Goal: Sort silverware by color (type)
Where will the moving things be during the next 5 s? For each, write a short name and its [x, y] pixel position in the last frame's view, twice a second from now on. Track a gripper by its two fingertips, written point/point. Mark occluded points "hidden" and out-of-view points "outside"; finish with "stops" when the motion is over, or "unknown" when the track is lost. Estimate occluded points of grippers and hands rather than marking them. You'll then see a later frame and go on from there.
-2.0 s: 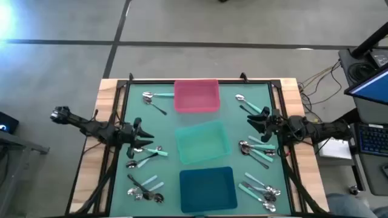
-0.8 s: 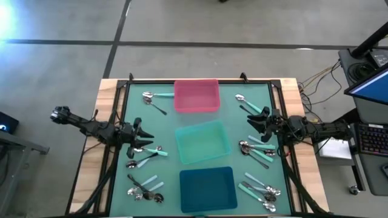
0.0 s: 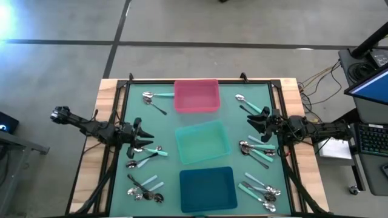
robot's right gripper: [246, 121]/[247, 118] [246, 121]/[247, 118] [246, 121]/[247, 118] [246, 121]/[247, 118] [246, 121]/[247, 118] [247, 112]/[249, 110] [247, 110]/[249, 108] [249, 102]/[251, 100] [249, 95]/[253, 93] [254, 93]/[258, 91] [251, 97]/[255, 96]

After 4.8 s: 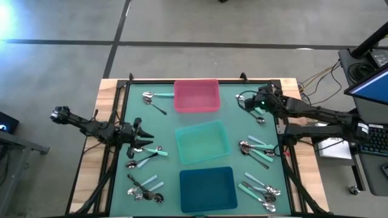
green-handled spoon: [249, 104] [249, 104] [249, 104] [249, 104] [249, 104] [249, 104] [250, 104] [250, 104] [248, 101] [246, 99] [228, 94]
robot's right gripper: [253, 95]/[257, 94] [252, 99]/[256, 97] [252, 101]/[256, 100] [248, 106]/[254, 104] [247, 102]/[252, 100] [248, 105]/[253, 103] [246, 101]/[248, 100] [247, 101]/[249, 99] [249, 102]/[252, 101] [249, 102]/[249, 101] [226, 89]/[227, 89]

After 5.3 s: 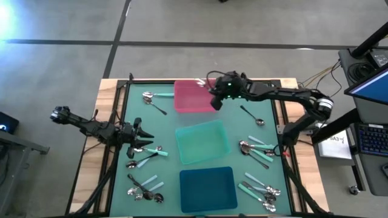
green-handled spoon: [211, 90] [199, 96] stops
dark metal spoon: [253, 115] [253, 115] [253, 115] [253, 115] [253, 115] [252, 116] [252, 116] [242, 118] [226, 121] [213, 131] [213, 135]
robot's right gripper: [210, 90]/[210, 89] [199, 94]/[200, 92] [216, 98]/[218, 94] [240, 114]/[243, 111] [248, 115]/[252, 112] [250, 115]/[254, 113] [250, 119]/[250, 119] [245, 111]/[245, 111] [225, 117]/[225, 117] [210, 130]/[210, 130] [208, 134]/[208, 132]

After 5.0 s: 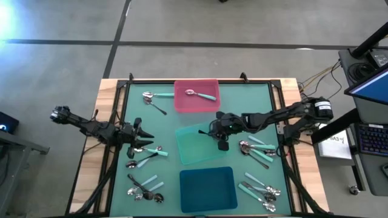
dark metal spoon: [213, 135] [202, 139] stops
green-handled spoon: [257, 145] [257, 145] [258, 145] [258, 145] [258, 144] [255, 143] [246, 133] [235, 115] [229, 93] [214, 87] [204, 85]
robot's right gripper: [208, 134]/[208, 132] [226, 136]/[228, 132] [249, 147]/[251, 143] [258, 150]/[260, 147] [258, 147]/[260, 144] [257, 146]/[258, 146] [244, 134]/[244, 133] [235, 113]/[235, 113] [227, 92]/[227, 91] [208, 85]/[209, 84] [203, 86]/[204, 85]

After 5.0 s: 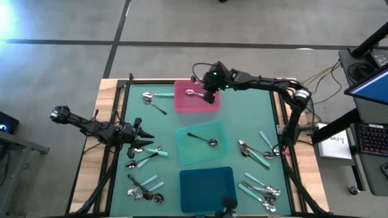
green-handled spoon: [204, 85] [200, 96] stops
light-blue-handled spoon: [270, 144] [270, 144] [270, 144] [270, 144] [270, 144] [270, 144] [270, 144] [269, 145] [268, 145] [268, 145] [259, 139]
robot's right gripper: [203, 86]/[204, 85] [206, 93]/[207, 90] [224, 106]/[225, 103] [240, 128]/[241, 125] [253, 132]/[255, 130] [259, 134]/[261, 132] [262, 136]/[264, 134] [261, 137]/[263, 135] [256, 138]/[258, 136] [256, 137]/[257, 136] [240, 126]/[241, 125]

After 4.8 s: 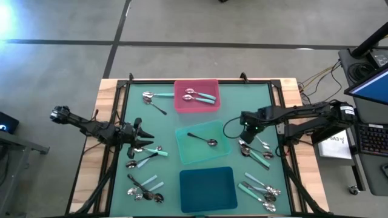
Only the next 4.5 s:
light-blue-handled spoon: [259, 139] hidden hidden hidden [210, 190] stops
robot's right gripper: [247, 130]/[248, 129] [225, 138]/[226, 137] [215, 172]/[215, 171] [208, 186]/[207, 185] [216, 186]/[214, 181] [238, 167]/[239, 162] [248, 152]/[249, 148] [254, 150]/[256, 147] stops

